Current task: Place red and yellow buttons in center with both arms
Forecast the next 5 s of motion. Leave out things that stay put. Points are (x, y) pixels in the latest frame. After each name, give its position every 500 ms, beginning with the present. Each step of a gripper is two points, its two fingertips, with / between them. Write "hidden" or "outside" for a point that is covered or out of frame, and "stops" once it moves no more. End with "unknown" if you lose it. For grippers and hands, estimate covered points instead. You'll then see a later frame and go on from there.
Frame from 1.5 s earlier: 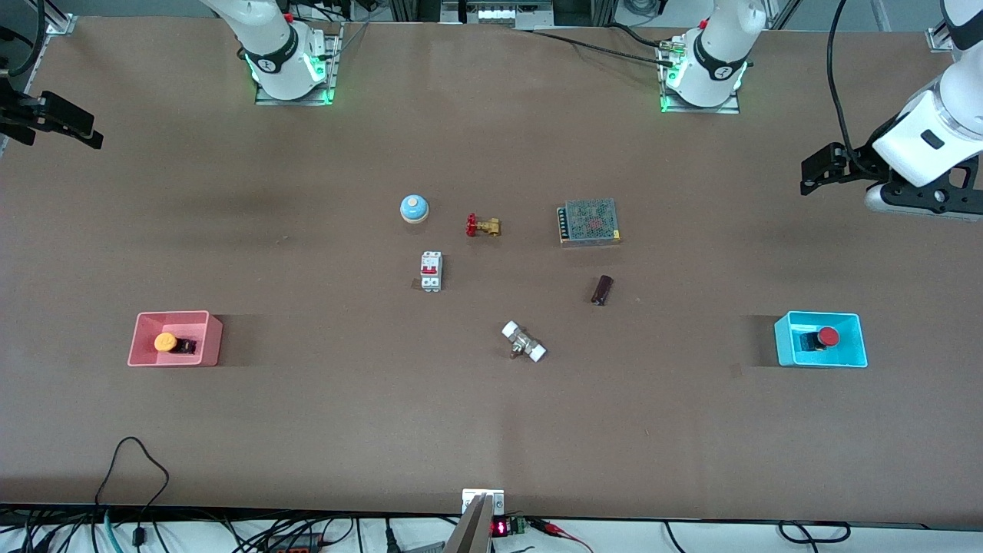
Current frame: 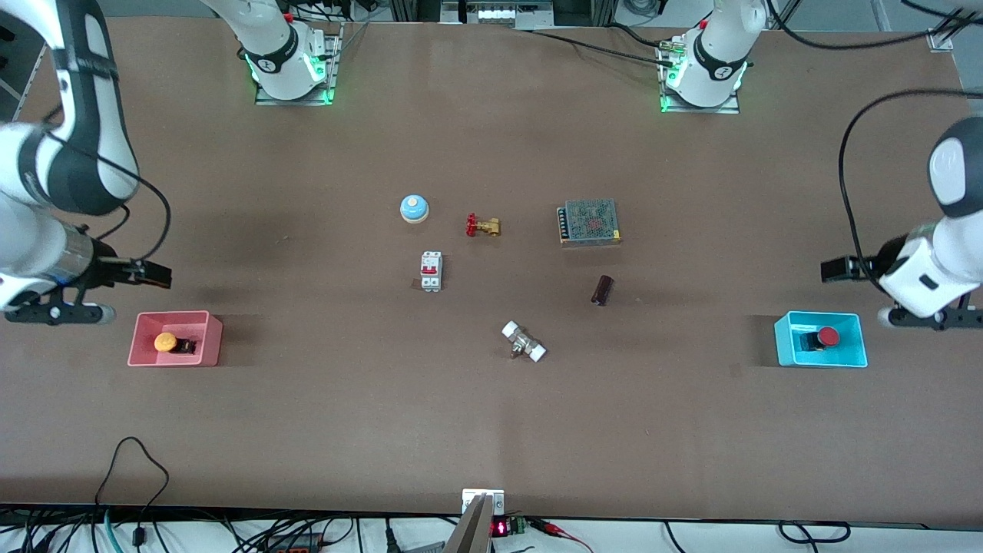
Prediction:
yellow push button: (174, 343) (174, 343) (174, 343) (174, 343) (174, 343) (172, 341) (168, 341) (162, 331) (230, 325) (333, 324) (358, 324)
red push button: (822, 338) (822, 338) (822, 338) (822, 338) (822, 338) (820, 338) (833, 337) (784, 324) (719, 307) (661, 291) (654, 288)
robot's left gripper: (825, 276)/(879, 277) (820, 328)/(868, 331) (798, 337)/(841, 340) (795, 338)/(834, 340) (797, 339)/(822, 340) (803, 341)/(819, 342) (818, 346)/(835, 347) (783, 325)/(801, 327) (683, 298)/(700, 299) (655, 295)/(670, 294) (641, 290)/(664, 289)
robot's right gripper: (114, 282)/(165, 284) (133, 321)/(180, 319) (138, 334)/(183, 332) (143, 343)/(188, 341) (145, 345)/(188, 343) (157, 345)/(181, 344) (160, 346)/(178, 345) (143, 332)/(162, 330) (237, 337)/(254, 334) (327, 332)/(344, 330) (353, 325)/(369, 324)

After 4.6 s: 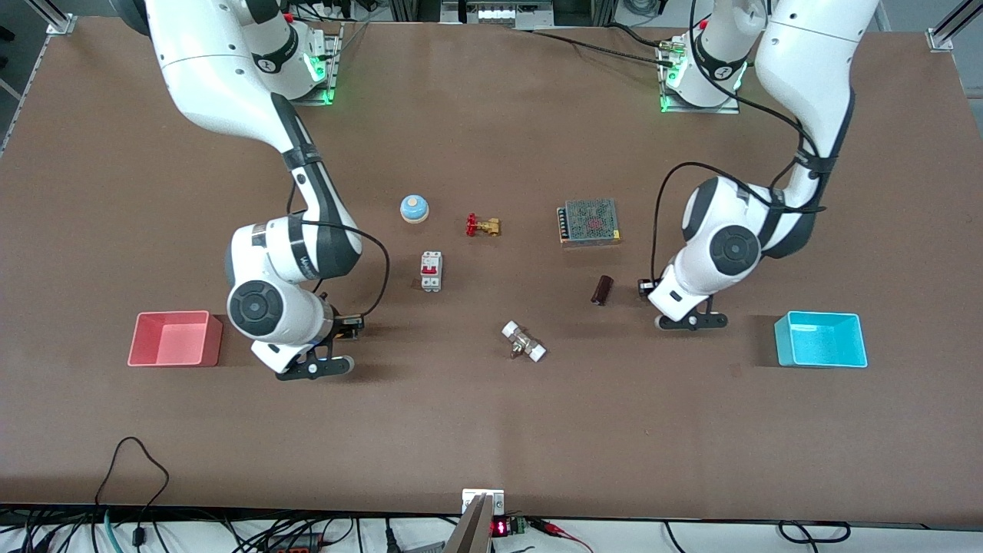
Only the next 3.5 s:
yellow push button: (347, 324) (360, 324) stops
robot's left gripper: (649, 294)/(664, 293) (640, 291)/(667, 289) (656, 282)/(701, 279) (720, 253)/(775, 257) (781, 213)/(841, 217) (785, 198)/(844, 201) stops
robot's right gripper: (333, 330)/(349, 328) (354, 325)/(370, 324) (330, 332)/(373, 334) (255, 315)/(306, 322) (178, 291)/(233, 299) (42, 242)/(101, 248) (32, 202)/(93, 203) (37, 178)/(97, 180)

